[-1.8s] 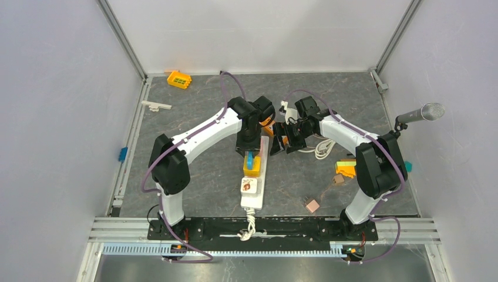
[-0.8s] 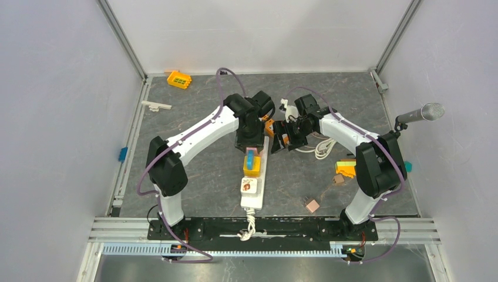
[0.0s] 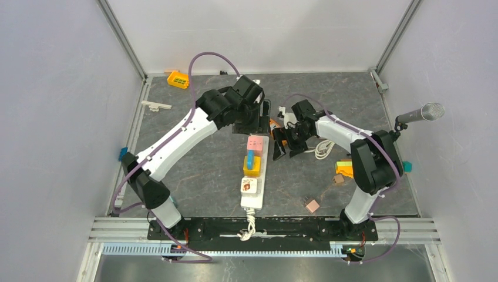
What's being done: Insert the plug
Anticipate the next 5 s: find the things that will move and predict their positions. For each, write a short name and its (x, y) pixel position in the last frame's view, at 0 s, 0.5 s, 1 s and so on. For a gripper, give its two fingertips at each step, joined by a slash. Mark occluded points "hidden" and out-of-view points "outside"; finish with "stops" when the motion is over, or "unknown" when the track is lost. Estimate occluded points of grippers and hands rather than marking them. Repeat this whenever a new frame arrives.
pink cube plug: (312, 206) (312, 206) (312, 206) (312, 206) (312, 206) (312, 206) (312, 206) (312, 206) (307, 190) (289, 155) (267, 125)
robot's left gripper: (251, 132)/(270, 132) (246, 130)/(267, 130) (238, 131)/(261, 132) (209, 118)/(234, 116) (238, 133)/(259, 130) (290, 170)/(309, 181) (306, 189)/(320, 207) (305, 197)/(315, 212) (302, 190)/(312, 202) (279, 141)/(294, 142) (260, 127)/(270, 115)
robot's right gripper: (274, 159)/(289, 156) (254, 161)/(263, 159) (268, 155)/(281, 150) (293, 137)/(314, 131) (312, 140)/(335, 138) (321, 162)/(342, 166) (318, 155)/(337, 161) (317, 157)/(336, 163) (314, 158)/(332, 164) (307, 148)/(325, 152) (281, 131)/(297, 130)

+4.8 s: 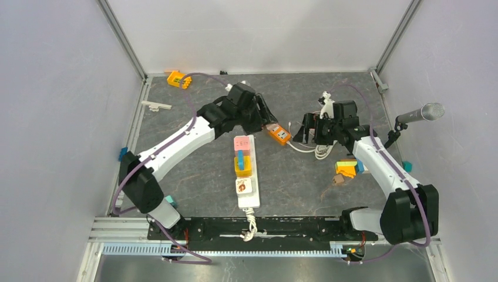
pink cube plug: (272, 127) (262, 123) (263, 122) (263, 121) (268, 111) (268, 125) (263, 140) (262, 145) (263, 145) (267, 145) (262, 124)
robot's left gripper: (264, 129)/(277, 121) (259, 131)/(264, 116) (264, 129)/(267, 114) (263, 131)/(265, 114) (250, 115)/(262, 100) (244, 117)/(257, 131) (259, 130)/(260, 151) (267, 143)/(266, 157) (265, 146)/(265, 153) (269, 140)/(271, 146) (258, 116)/(262, 121)
robot's right gripper: (294, 139)/(311, 140) (270, 122)/(285, 119) (260, 127)/(271, 125) (263, 124)/(264, 124) (268, 117)/(272, 115) (271, 131)/(274, 127) (267, 150)/(268, 144) (266, 152)/(266, 147) (265, 154)/(265, 148) (271, 142)/(280, 120) (268, 134)/(272, 116)

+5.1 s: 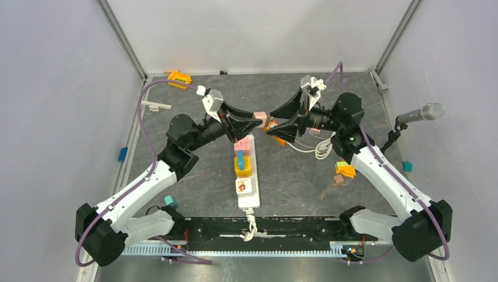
white power strip with colourful adapters: (247, 171) (247, 171) (247, 171) (247, 171) (247, 171) (247, 171) (247, 171) (251, 171) (258, 169) stops
pink cube plug: (261, 118) (260, 118) (258, 124) (254, 136) (252, 144) (252, 140) (251, 135) hidden (242, 183) (235, 178) (241, 183)
robot's left gripper: (259, 114)/(262, 120) (260, 113)/(262, 119) (256, 119)/(262, 138) (252, 137)/(255, 154) (253, 139)/(255, 149) (254, 142)/(254, 144) (222, 134)/(224, 135) (216, 179)/(218, 179) (243, 180)/(246, 180) (233, 174)/(236, 175) (240, 180)/(241, 182)
robot's right gripper: (267, 131)/(270, 114) (264, 119)/(264, 117) (263, 123)/(263, 120) (259, 139)/(259, 135) (259, 144)/(259, 139) (258, 144)/(258, 139) (258, 150)/(266, 131) (265, 148)/(275, 139) (270, 147)/(280, 141) (274, 148)/(284, 141) (274, 153)/(284, 147)

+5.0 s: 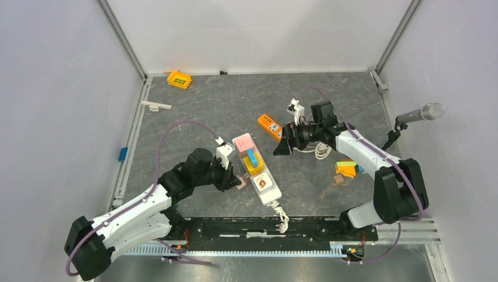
pink cube plug: (240, 182) (247, 197) (247, 195) (247, 196) (248, 196) (249, 196) (249, 196) (250, 196) (249, 196) hidden hidden
robot's left gripper: (238, 180)/(240, 181) (245, 194)/(246, 196) (246, 192)/(248, 194) (247, 193)/(248, 195) (247, 193)/(249, 195) (248, 192)/(250, 194) (249, 192)/(251, 194) (249, 191)/(251, 194) (249, 191)/(251, 194) (251, 190)/(253, 193) (253, 188)/(255, 191)
robot's right gripper: (274, 153)/(284, 146) (276, 164)/(286, 159) (272, 171)/(280, 166) (271, 177)/(278, 172) (269, 181)/(276, 176) (268, 183)/(273, 179) stops

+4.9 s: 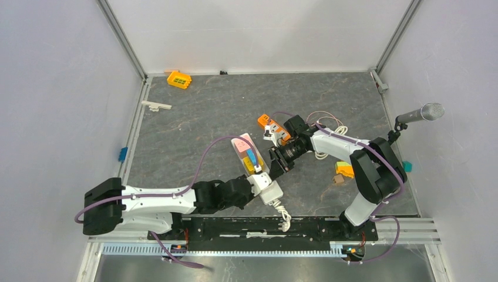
white power strip with colourful adapters: (257, 169) (255, 170) (251, 169) (251, 169) (251, 169) (250, 170) (240, 176) stops
pink cube plug: hidden hidden (237, 190) (237, 190) (237, 190) (238, 191) (245, 200) stops
orange power strip: (274, 129) (274, 129) (274, 129) (274, 129) (274, 129) (271, 138) (255, 152) (263, 152) (270, 149) stops
robot's left gripper: (253, 188)/(254, 191) (244, 167)/(259, 183) (222, 142)/(245, 154) (229, 124)/(249, 124) (226, 133)/(239, 121) (220, 135)/(235, 123) (214, 135)/(230, 123) (202, 130)/(220, 120) (204, 130)/(222, 120) (205, 135)/(223, 126) (208, 137)/(225, 126)
robot's right gripper: (268, 182)/(270, 180) (264, 192)/(266, 189) (256, 188)/(260, 183) (273, 151)/(284, 144) (272, 129)/(285, 120) (269, 146)/(276, 142) (248, 162)/(255, 159) (268, 155)/(276, 150) (288, 128)/(308, 123) (305, 129)/(326, 130) (308, 126)/(324, 128)

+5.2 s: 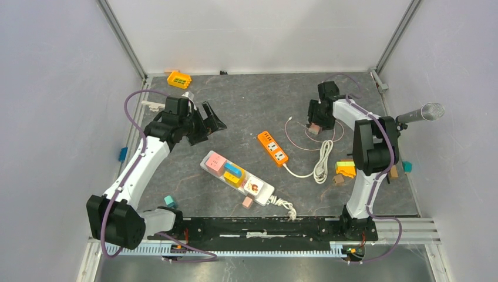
pink charger with thin cable: (314, 129) (309, 127) (303, 124) (285, 141) (273, 145) (264, 141) (263, 138) (264, 142) stops
robot's left gripper: (208, 137)/(225, 126) (210, 136)/(226, 126) (211, 134)/(227, 123) (221, 137)/(234, 125) (248, 147)/(261, 137) (257, 141)/(269, 133) (255, 136)/(266, 128) (256, 142)/(267, 135) (266, 147)/(271, 144) (268, 146)/(272, 143) (266, 142)/(273, 137)
robot's right gripper: (309, 126)/(323, 128) (308, 124)/(318, 126) (296, 122)/(306, 120) (279, 140)/(287, 136) (268, 154)/(272, 150) (263, 144)/(266, 139) (262, 141)/(265, 136) (263, 145)/(265, 139) (263, 150)/(265, 143) (265, 150)/(269, 140) (266, 147)/(269, 139)

